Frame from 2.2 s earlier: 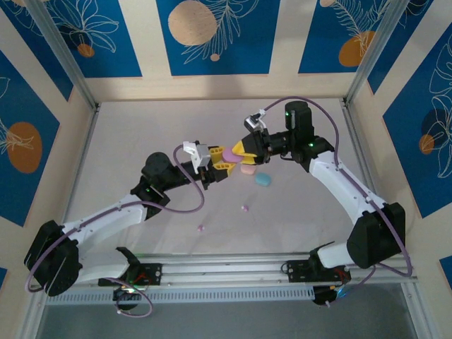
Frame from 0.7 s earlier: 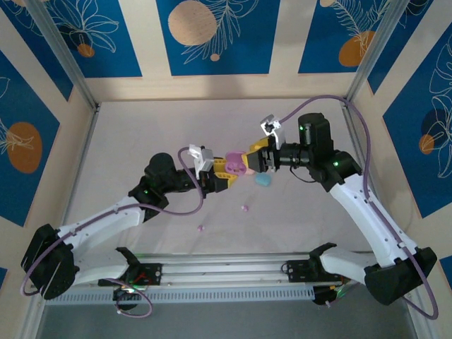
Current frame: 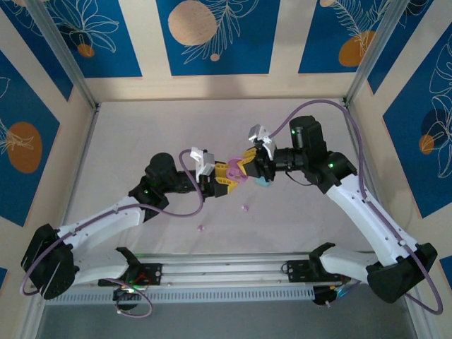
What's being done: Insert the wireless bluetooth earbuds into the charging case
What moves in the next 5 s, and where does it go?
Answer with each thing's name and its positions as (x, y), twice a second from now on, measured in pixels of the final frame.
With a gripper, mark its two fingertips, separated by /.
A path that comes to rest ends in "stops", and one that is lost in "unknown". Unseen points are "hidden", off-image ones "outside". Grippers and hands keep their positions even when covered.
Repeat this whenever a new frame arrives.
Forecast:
purple charging case: (237, 170) (237, 171) (237, 169) (237, 168) (238, 168) (233, 164) (226, 160) (223, 159) (220, 158) stops
robot's left gripper: (236, 174)/(237, 182) (237, 172)/(238, 185) (238, 168)/(240, 185) (240, 167)/(241, 181) (240, 168)/(242, 182) (240, 170)/(241, 178) (229, 162)/(232, 171) (220, 159)/(224, 167) stops
robot's right gripper: (237, 165)/(239, 161) (237, 165)/(238, 163) (238, 164)/(239, 161) (239, 162)/(240, 159) (239, 161)/(240, 158) (238, 163)/(241, 155) (264, 147)/(273, 145) (241, 207)/(248, 209) (234, 214)/(242, 215) (241, 209)/(249, 210) (240, 205)/(248, 206)

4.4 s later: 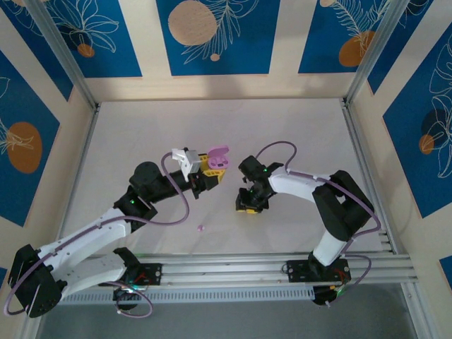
purple earbud: hidden hidden (244, 207) (245, 207) (245, 207) (245, 207) (245, 208) (246, 208) (246, 208) (247, 195) (247, 181)
robot's right gripper: (240, 210)/(248, 211) (241, 206)/(249, 207) (239, 202)/(245, 203) (239, 203)/(246, 202) (239, 205)/(245, 204) (240, 206)/(246, 204) (240, 206)/(245, 204) (241, 207)/(246, 205) (242, 207)/(246, 206) (241, 196)/(244, 195) (243, 176)/(246, 177)

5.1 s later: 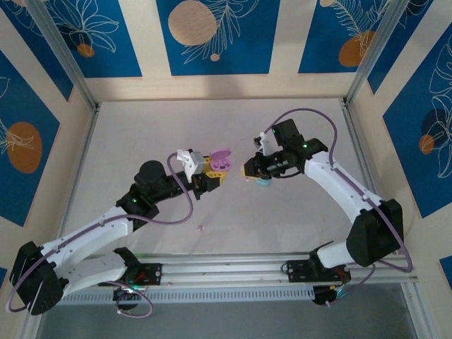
purple earbud: (247, 178) (248, 172) (248, 166) (241, 168) (236, 169) (234, 168) (234, 168) stops
robot's right gripper: (243, 174)/(246, 175) (248, 160)/(249, 162) (247, 158)/(247, 161) (238, 162)/(238, 163) (234, 163)/(235, 164) (233, 163)/(234, 164) (232, 163)/(233, 164) (231, 161)/(232, 162) (230, 159)/(231, 159) (231, 161)/(233, 161) (233, 160)/(235, 160)

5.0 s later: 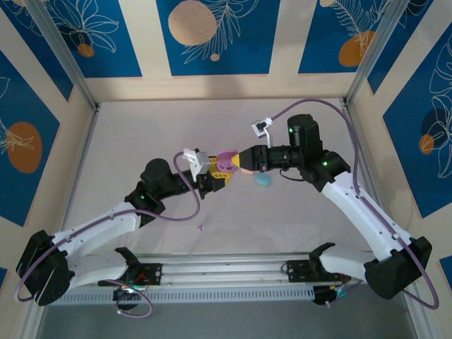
purple charging case: (227, 162) (228, 163) (225, 160) (214, 156) (205, 157) stops
purple earbud: (232, 165) (233, 166) (230, 163) (219, 159) (211, 159) stops
purple earbud: (201, 228) (201, 228) (201, 228) (201, 228) (201, 228) (201, 228) (201, 228) (202, 230) (207, 229) (232, 219) (236, 220)
robot's left gripper: (228, 165)/(232, 173) (230, 165)/(233, 174) (229, 165)/(232, 173) (215, 157)/(220, 165) (206, 159)/(211, 168) (205, 161)/(210, 169) (206, 161)/(211, 169) stops
robot's right gripper: (233, 160)/(236, 160) (236, 161)/(238, 160) (237, 161)/(241, 160) (245, 173)/(250, 175) (209, 215)/(215, 216) (195, 220)/(202, 219) (195, 228)/(201, 225) (198, 231)/(203, 227) (201, 232)/(206, 229) (227, 217)/(232, 216) (236, 214)/(245, 215)

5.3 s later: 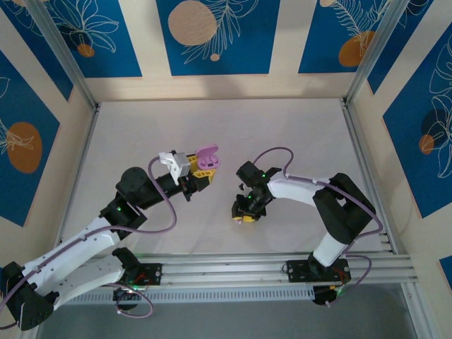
purple charging case: (208, 157) (207, 157) (206, 157) (206, 157) (206, 157) (206, 157) (206, 158) (213, 159) (220, 160) (228, 163) (230, 164)
purple earbud: (213, 160) (213, 160) (211, 160) (211, 160) (211, 160) (211, 160) (212, 160) (219, 162) (225, 163) (232, 165) hidden
purple earbud: (239, 221) (238, 221) (238, 221) (239, 221) (239, 221) (239, 221) (241, 218) (245, 196) (249, 175) (239, 165) (227, 168)
robot's left gripper: (209, 160)/(214, 168) (209, 160)/(214, 168) (208, 160)/(213, 168) (208, 160)/(213, 168) (208, 160)/(213, 168) (208, 160)/(213, 168) (208, 160)/(213, 168) (208, 160)/(213, 168) (217, 161)/(222, 169) (228, 164)/(233, 172) (231, 166)/(235, 174)
robot's right gripper: (236, 218)/(244, 219) (234, 214)/(243, 213) (232, 219)/(240, 215) (234, 221)/(241, 217) (234, 219)/(239, 217) (234, 219)/(239, 217) (236, 221)/(241, 218) (237, 220)/(241, 218) (250, 174)/(254, 175) (236, 159)/(239, 160) (225, 162)/(228, 163)

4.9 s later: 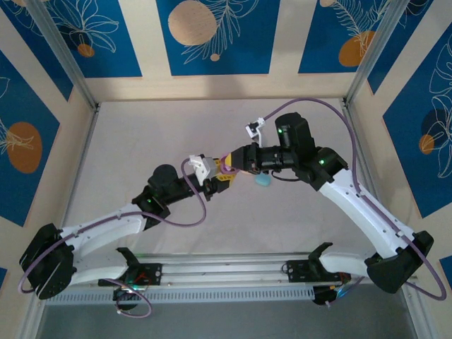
robot's right gripper: (226, 162)/(229, 163) (223, 163)/(227, 164) (222, 164)/(226, 164) (222, 163)/(227, 164) (224, 162)/(230, 163) (229, 158)/(234, 158) (258, 144)/(266, 146) (245, 141)/(252, 148) (237, 150)/(245, 157) (236, 159)/(243, 165) (237, 167)/(239, 172)

